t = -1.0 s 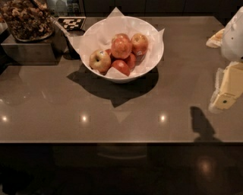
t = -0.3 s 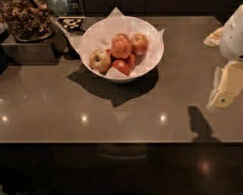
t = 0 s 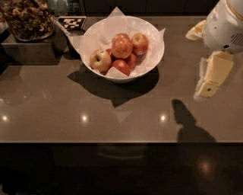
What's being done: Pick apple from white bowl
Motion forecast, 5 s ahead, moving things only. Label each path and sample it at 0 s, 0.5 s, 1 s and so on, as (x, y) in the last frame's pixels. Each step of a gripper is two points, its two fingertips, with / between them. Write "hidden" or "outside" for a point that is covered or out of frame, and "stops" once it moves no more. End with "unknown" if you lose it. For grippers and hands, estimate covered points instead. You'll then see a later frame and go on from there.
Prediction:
robot gripper: (187, 37)/(197, 99) (159, 24)/(173, 77) (149, 18)/(162, 66) (143, 17)/(154, 61) (125, 16)/(138, 55) (117, 21)/(129, 53) (118, 23)/(129, 54) (120, 26)/(129, 56) (122, 33)/(130, 60) (119, 34)/(124, 57) (120, 35)/(124, 55)

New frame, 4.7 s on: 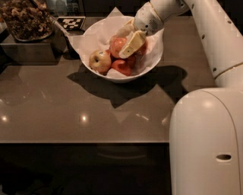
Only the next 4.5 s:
red apple: (120, 48) (123, 48) (127, 49) (129, 49) (129, 49) (128, 49) (125, 48) (121, 46) (127, 46) (133, 48)
robot gripper: (118, 35)/(123, 56) (121, 35)/(125, 55) (125, 36)/(127, 55) (127, 36)/(129, 55) (127, 36)/(129, 55) (126, 36)/(129, 54) (123, 35)/(126, 54) (118, 32)/(123, 51) (124, 31)/(129, 52) (130, 32)/(135, 55)

